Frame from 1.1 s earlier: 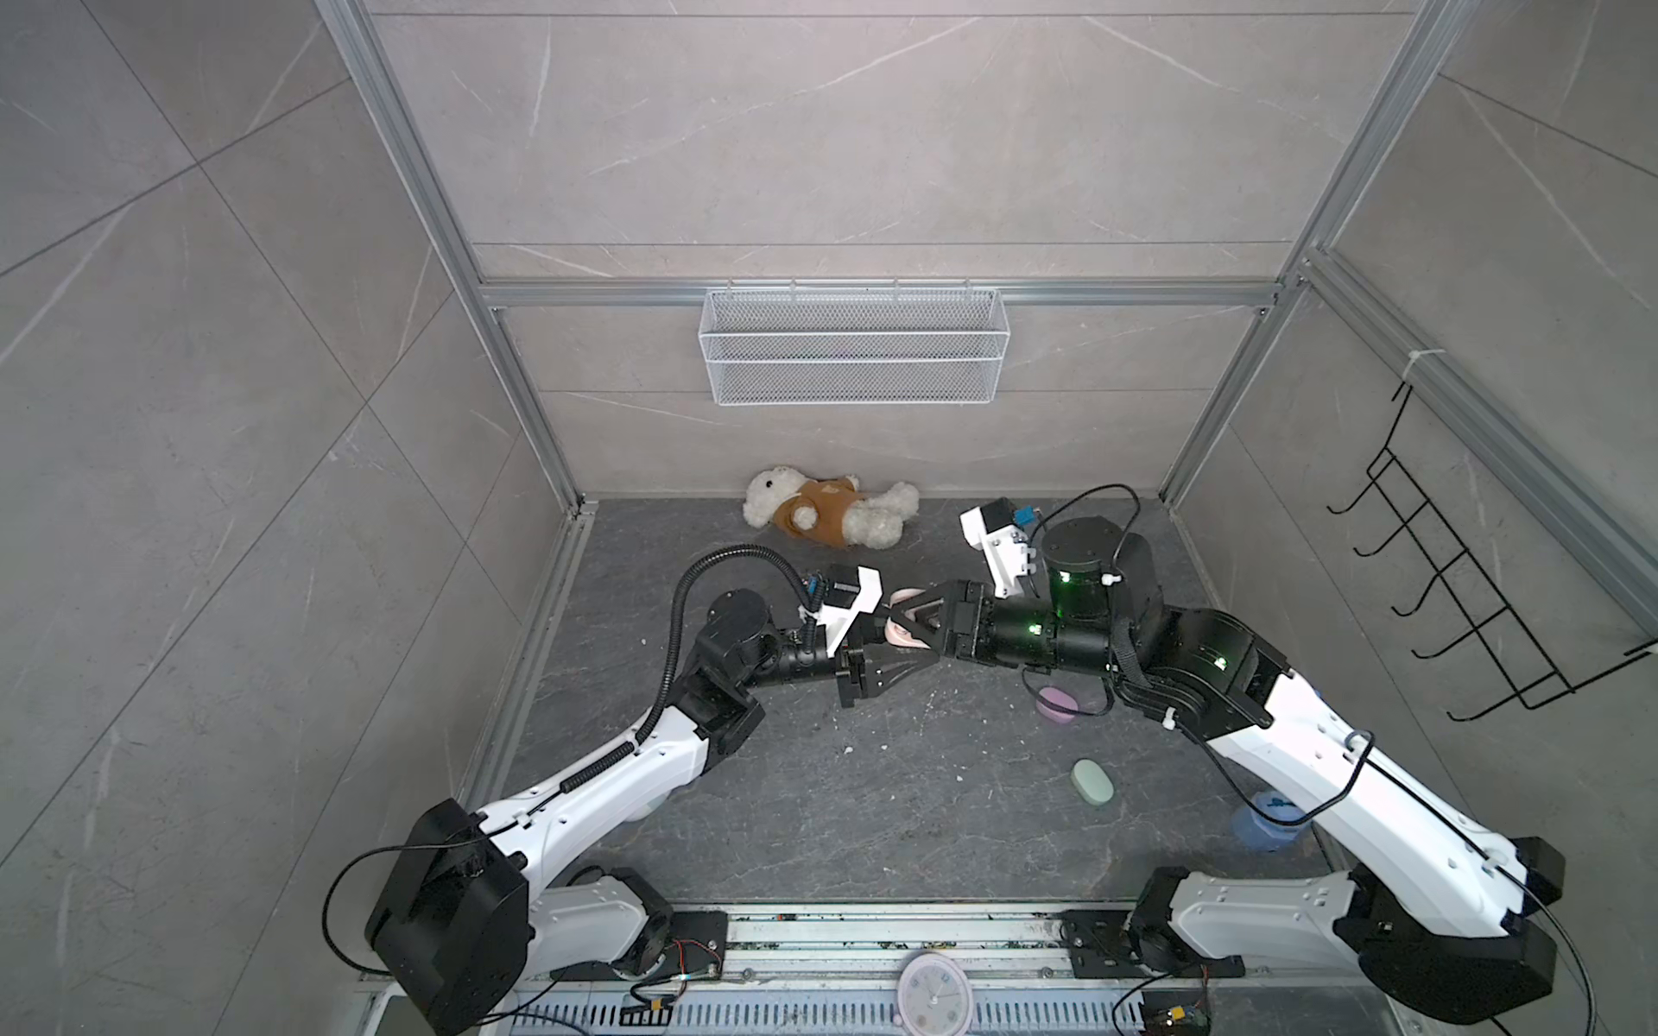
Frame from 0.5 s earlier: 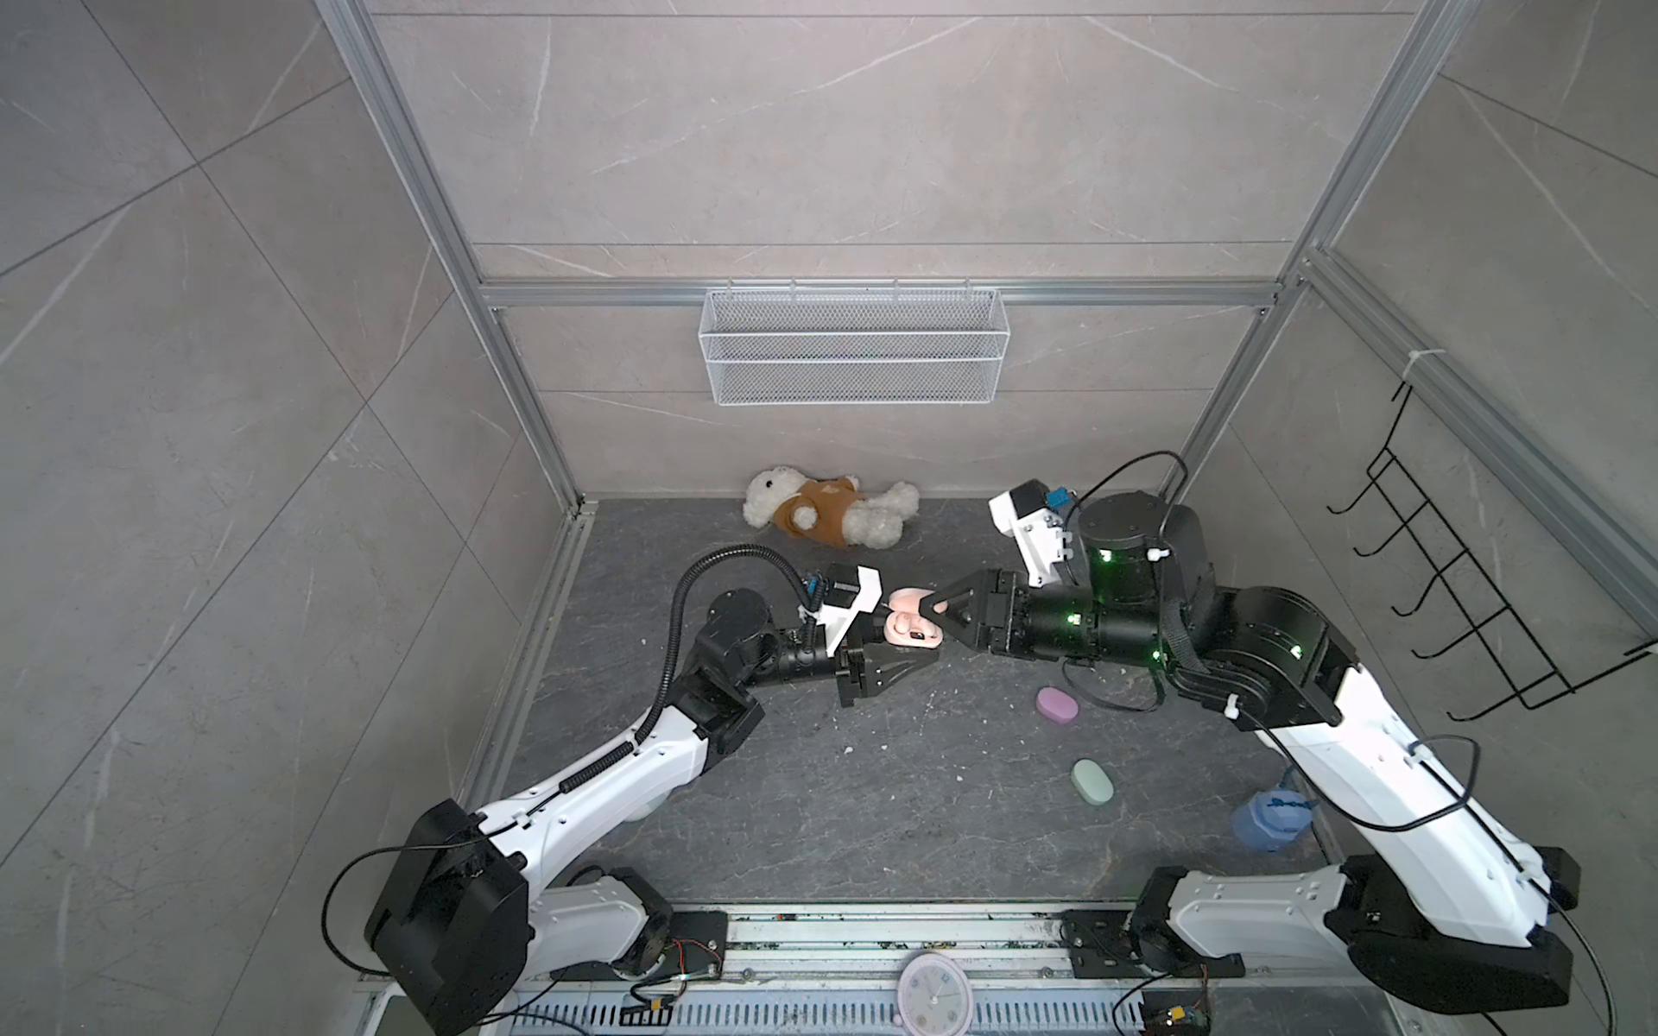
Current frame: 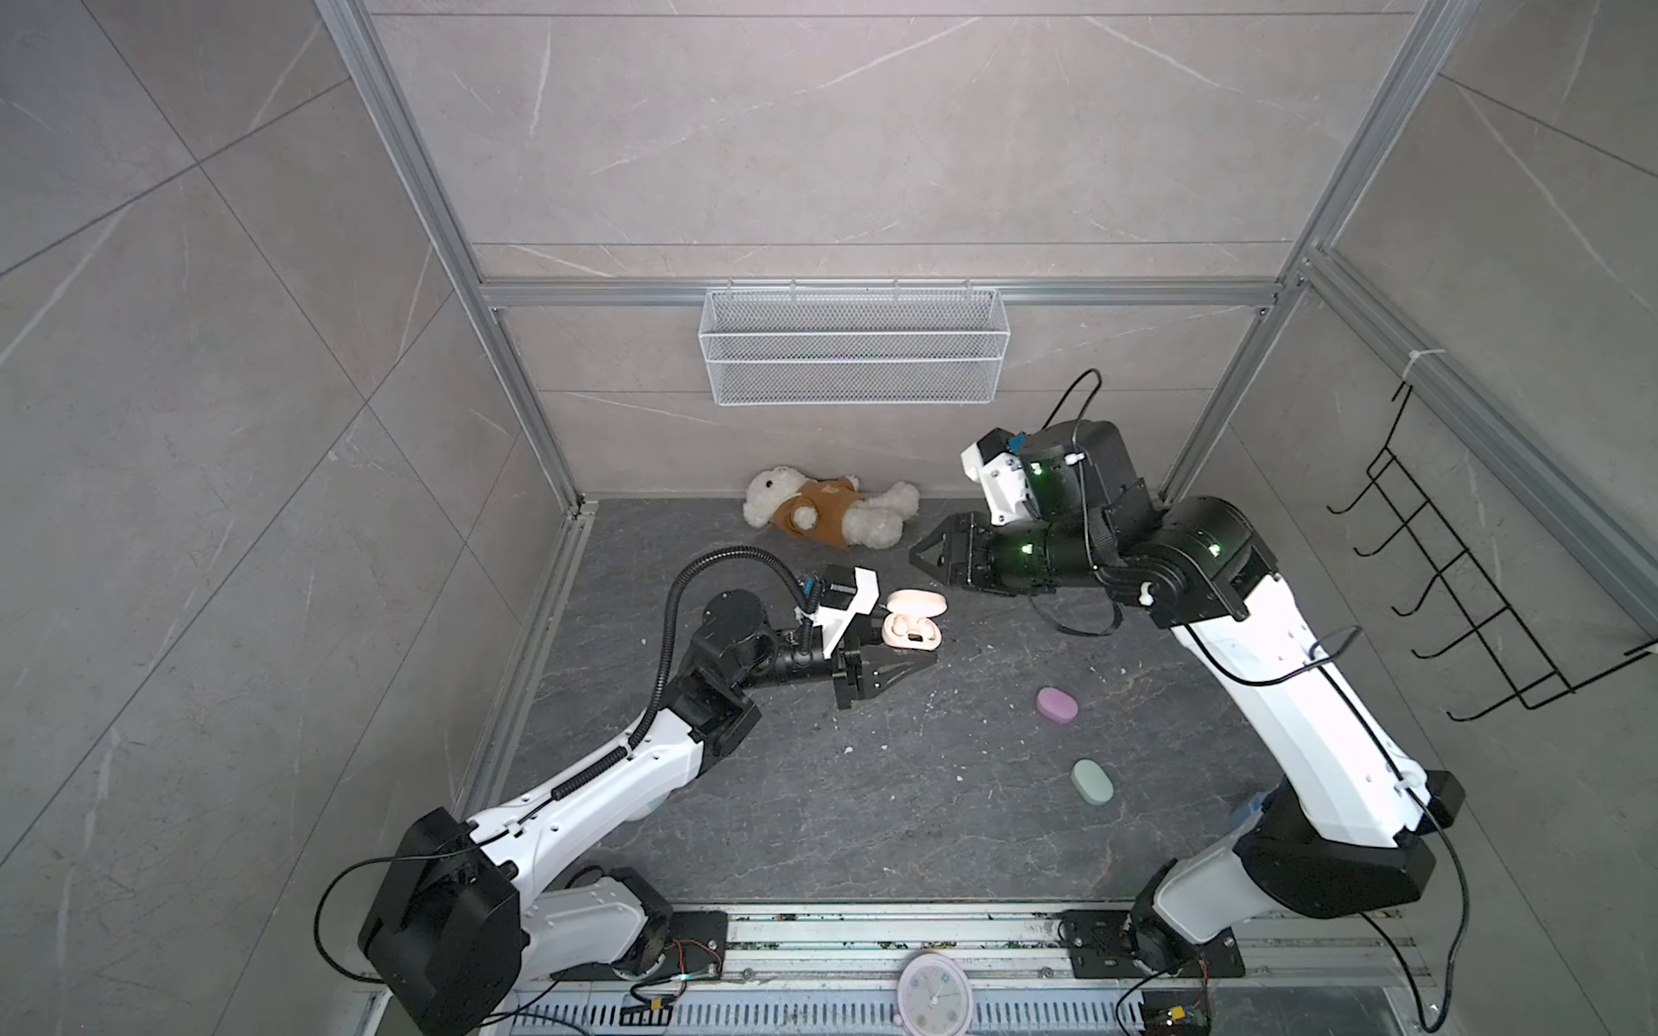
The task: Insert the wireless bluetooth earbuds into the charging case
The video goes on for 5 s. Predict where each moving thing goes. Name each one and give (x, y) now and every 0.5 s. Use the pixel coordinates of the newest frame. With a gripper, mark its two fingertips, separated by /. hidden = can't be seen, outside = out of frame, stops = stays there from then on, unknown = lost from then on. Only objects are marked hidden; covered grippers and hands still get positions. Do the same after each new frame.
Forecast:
pink earbud charging case: (912, 619) (914, 632) (915, 646) (916, 660) (917, 669) (919, 670) (920, 671) hidden hidden hidden (982, 749)
left gripper: (938, 658)/(927, 635) (940, 664)/(930, 641) (940, 673)/(931, 649) (940, 683)/(932, 658) (940, 689)/(933, 663) (940, 689)/(933, 663) (940, 689)/(933, 663) (922, 693)/(910, 674) (900, 699)/(882, 688) (885, 699)/(864, 694) (869, 690)/(847, 687)
right gripper: (909, 557)/(909, 549) (909, 619)/(909, 610) (909, 637)/(909, 622) (909, 644)/(909, 624) (909, 651)/(909, 627) (908, 660)/(908, 633) (907, 668)/(907, 640) (926, 696)/(926, 670) (950, 730)/(950, 708) (961, 756)/(961, 734) (954, 761)/(954, 737)

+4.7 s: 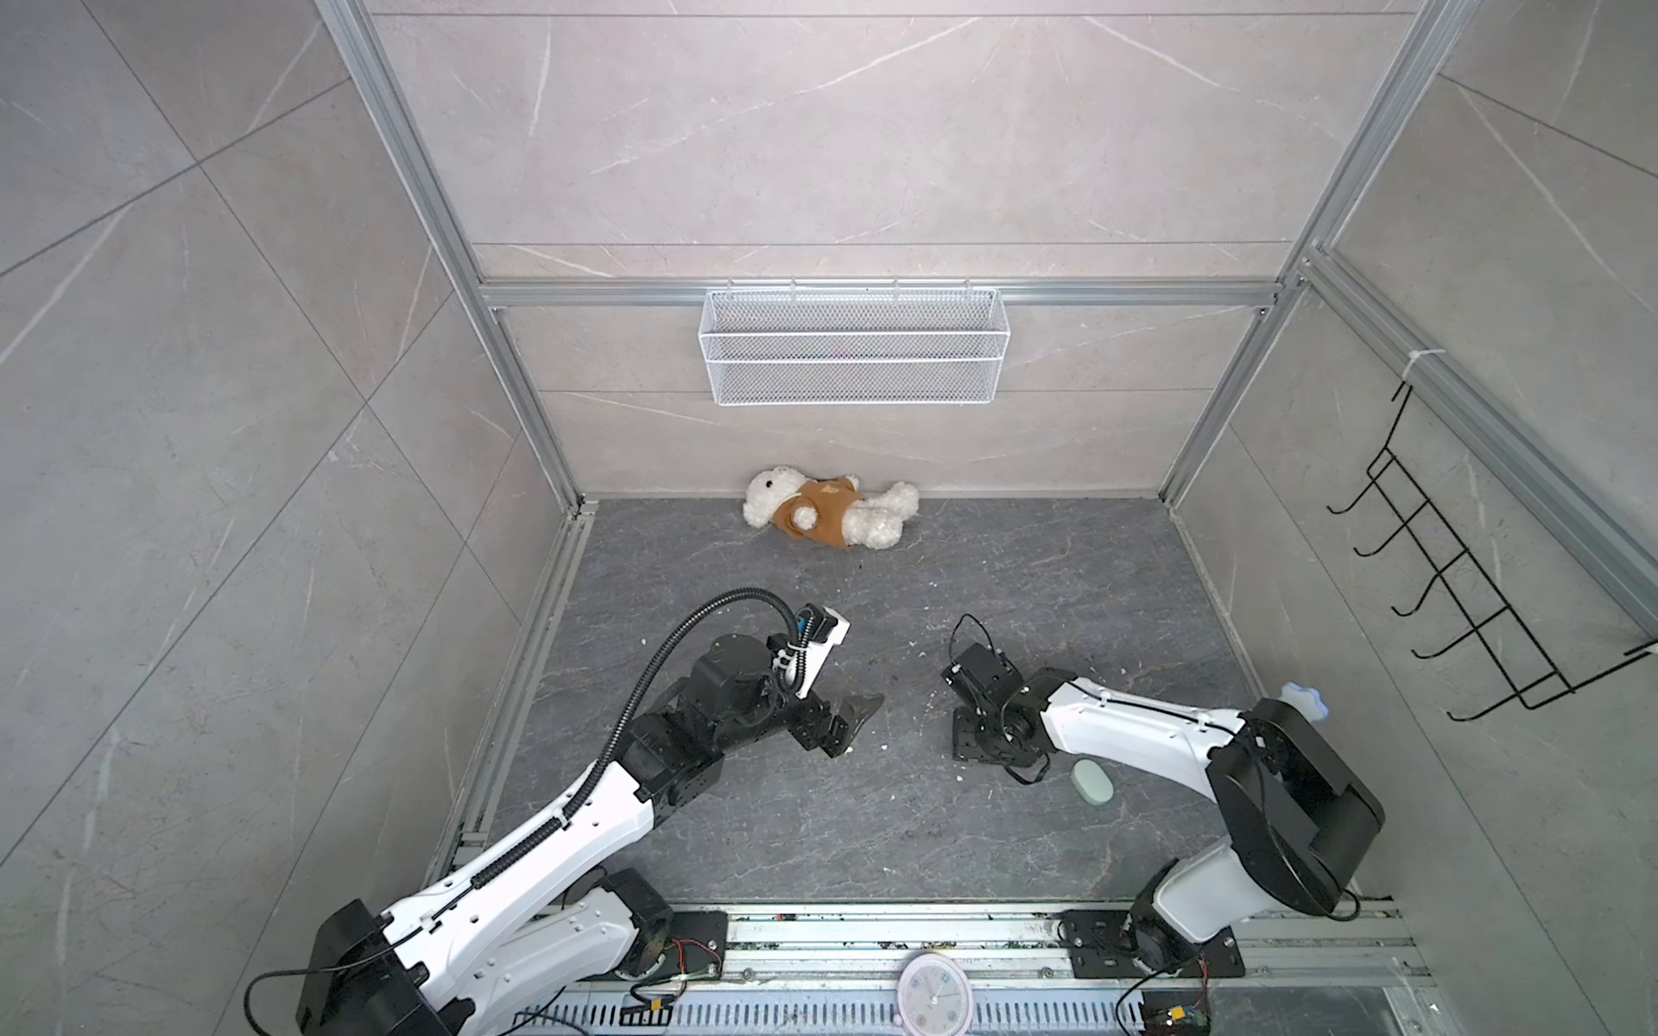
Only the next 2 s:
left gripper: (883, 697)/(863, 692) (860, 686)/(837, 684) (769, 650)/(749, 650) (718, 642)/(702, 642) (712, 648)/(698, 648)
right gripper: (958, 761)/(958, 738) (951, 761)/(951, 736) (987, 712)/(985, 681) (1052, 681)/(1052, 650) (1052, 683)/(1057, 652)

